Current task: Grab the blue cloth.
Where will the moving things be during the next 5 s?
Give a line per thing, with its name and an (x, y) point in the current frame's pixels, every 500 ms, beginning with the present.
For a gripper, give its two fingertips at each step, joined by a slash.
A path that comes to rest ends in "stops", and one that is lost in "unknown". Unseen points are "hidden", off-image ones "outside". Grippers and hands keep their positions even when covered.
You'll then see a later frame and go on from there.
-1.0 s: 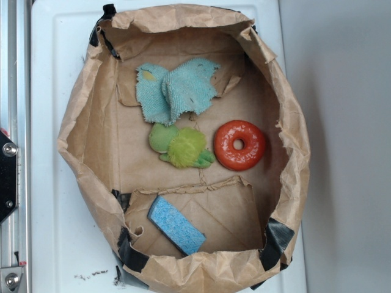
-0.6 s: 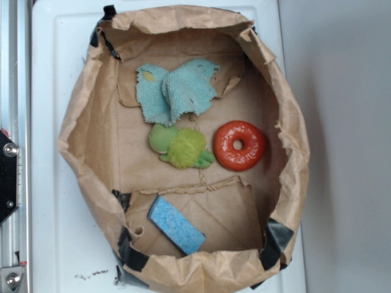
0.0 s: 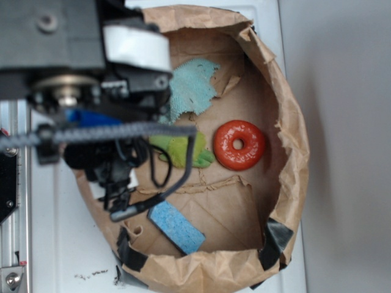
black robot gripper: (127, 176)/(122, 119) (166, 140)/(157, 85) (185, 133)/(173, 79) (203, 125)/(190, 75) (198, 105)/(195, 93) (201, 105)/(198, 93) (205, 107)/(202, 95) (202, 122)/(191, 73) (198, 126)/(187, 78) (190, 121)/(183, 81) (189, 104)/(186, 92)

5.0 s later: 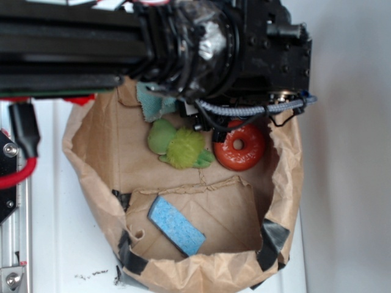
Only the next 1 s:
light blue cloth: (173, 90) (169, 98) (165, 107)
black robot gripper: (189, 104)/(186, 92) (186, 107)/(183, 94) (183, 109)/(180, 97)

